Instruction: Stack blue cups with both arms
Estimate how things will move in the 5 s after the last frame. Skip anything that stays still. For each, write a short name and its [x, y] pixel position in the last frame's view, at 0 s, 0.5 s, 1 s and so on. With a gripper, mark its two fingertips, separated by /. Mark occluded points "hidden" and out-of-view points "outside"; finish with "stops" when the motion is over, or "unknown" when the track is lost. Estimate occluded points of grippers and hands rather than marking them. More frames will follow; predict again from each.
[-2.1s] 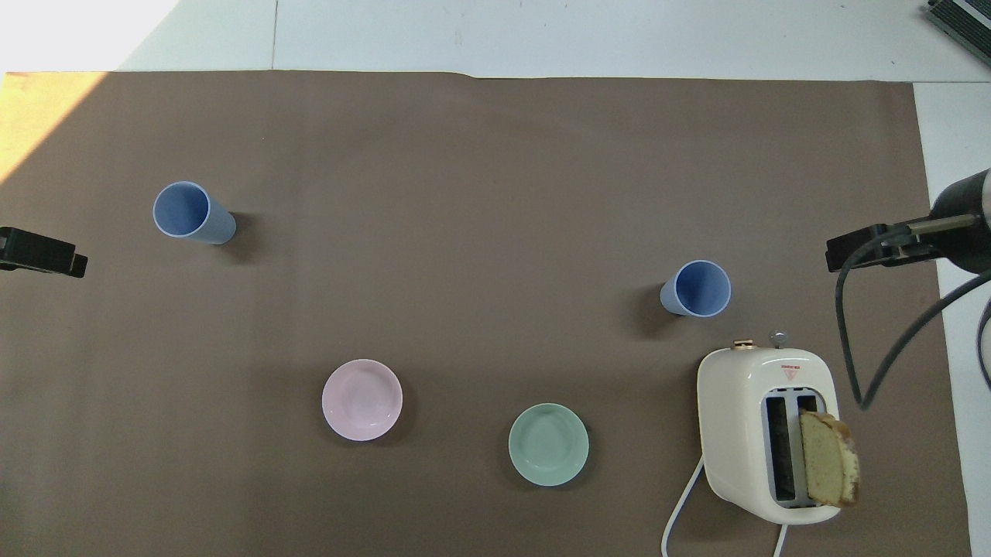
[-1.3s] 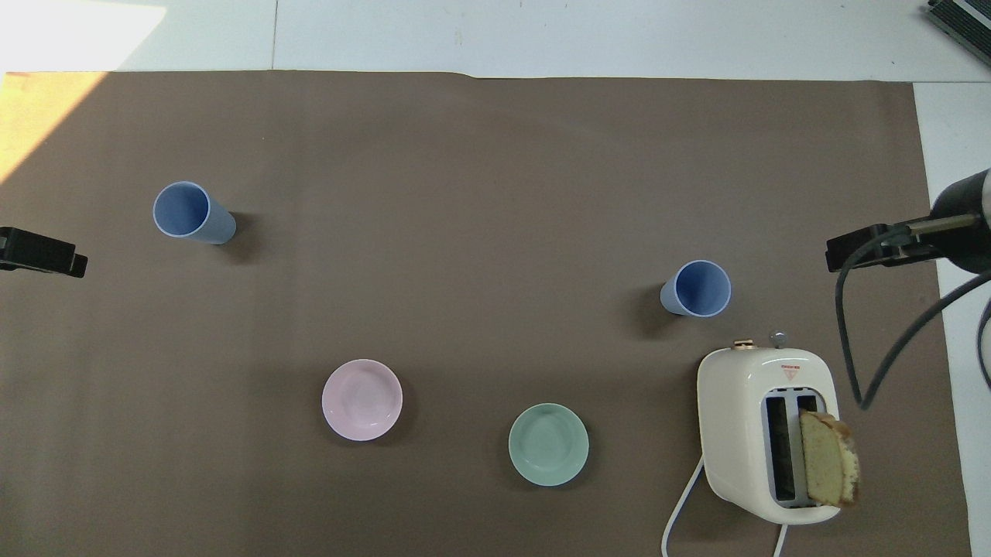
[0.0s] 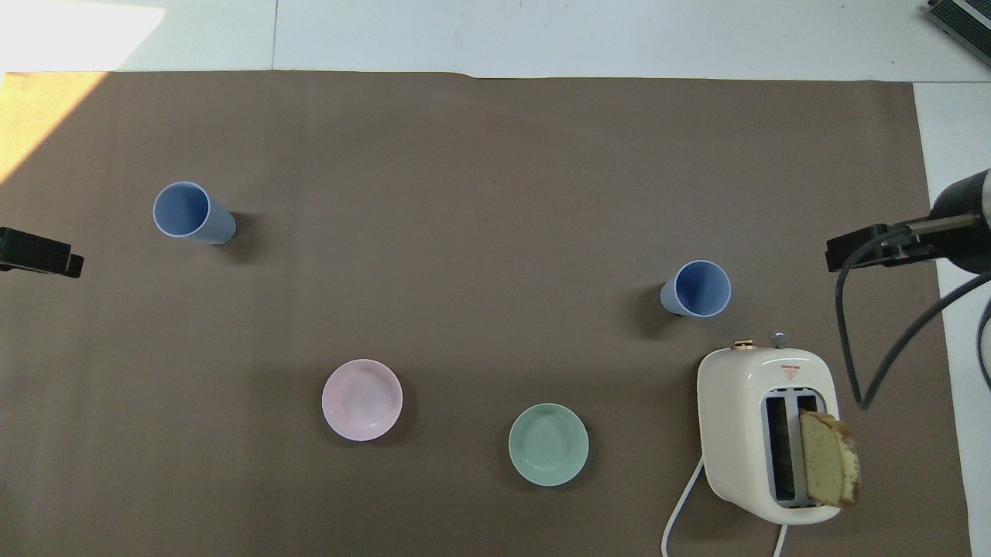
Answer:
blue cup: [192, 212] [192, 212] [192, 212] [192, 212] [192, 212] [192, 212] [192, 212] [192, 212] [192, 212] [193, 212] [242, 209]
robot's left gripper: [70, 265]/outside [70, 265]/outside [69, 265]/outside [69, 263]/outside [69, 235]/outside [99, 194]/[19, 189] [141, 190]/[73, 187] [154, 194]/[92, 192] [170, 207]/[134, 206] [172, 215]/[156, 214] [183, 196]/[180, 195]

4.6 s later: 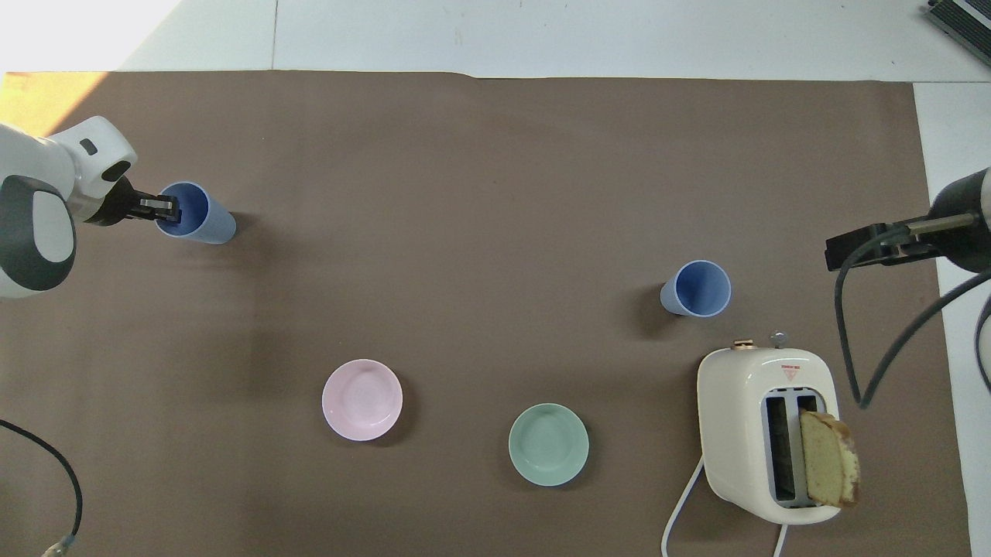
blue cup: [194, 212] [259, 208] [342, 216] [461, 263] [468, 272] stops
blue cup: [697, 289] [697, 289] [697, 289] [697, 289] [697, 289] [697, 289] [697, 289] [697, 289] [697, 289] [697, 283] [680, 265]
robot's left gripper: [169, 211]/[166, 211] [210, 194]/[207, 194] [371, 231]/[369, 231] [443, 267]/[440, 267] [443, 254]/[399, 254] [360, 230]/[296, 228] [200, 219]/[123, 210] [103, 227]/[21, 218] [98, 247]/[18, 238] stops
robot's right gripper: [925, 248]/[835, 259] [924, 249]/[835, 259] [924, 249]/[835, 259] [924, 249]/[834, 260] [923, 249]/[834, 260] [914, 257]/[828, 265] [825, 258]/[758, 265] [767, 266]/[709, 275] [754, 281]/[701, 289] [732, 282]/[719, 284] [719, 263]/[716, 263]

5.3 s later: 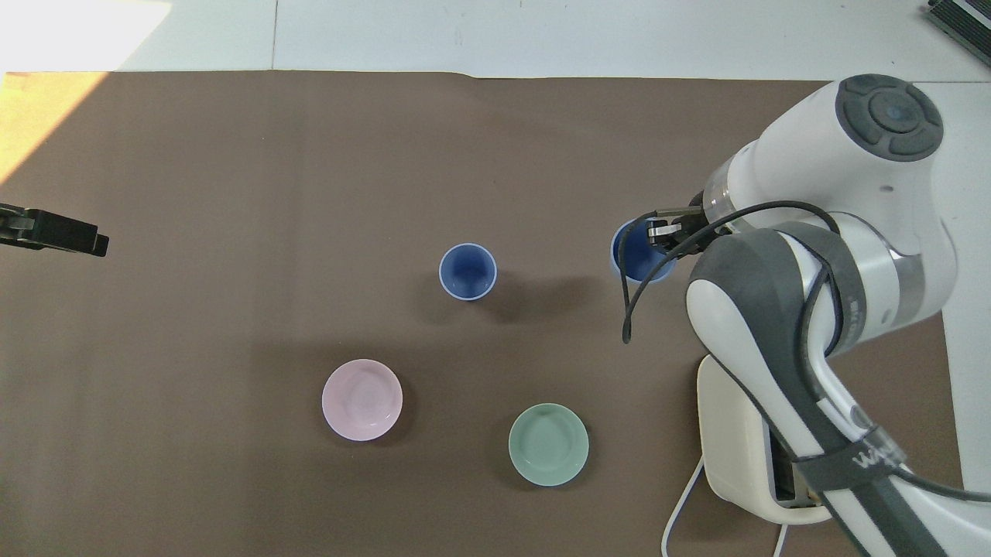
blue cup: [644, 251] [517, 241] [469, 244] [457, 253] [459, 258] [463, 260] [467, 263] stops
robot's right gripper: [674, 251]/[671, 251] [557, 240]/[554, 240] [496, 243]/[493, 243] [493, 248]/[490, 248] [494, 261]/[491, 261] [501, 256]/[498, 256] [504, 253]/[496, 253] [569, 247]/[508, 243] [783, 232]/[698, 234] [953, 228]/[861, 240] [924, 240]/[836, 248]

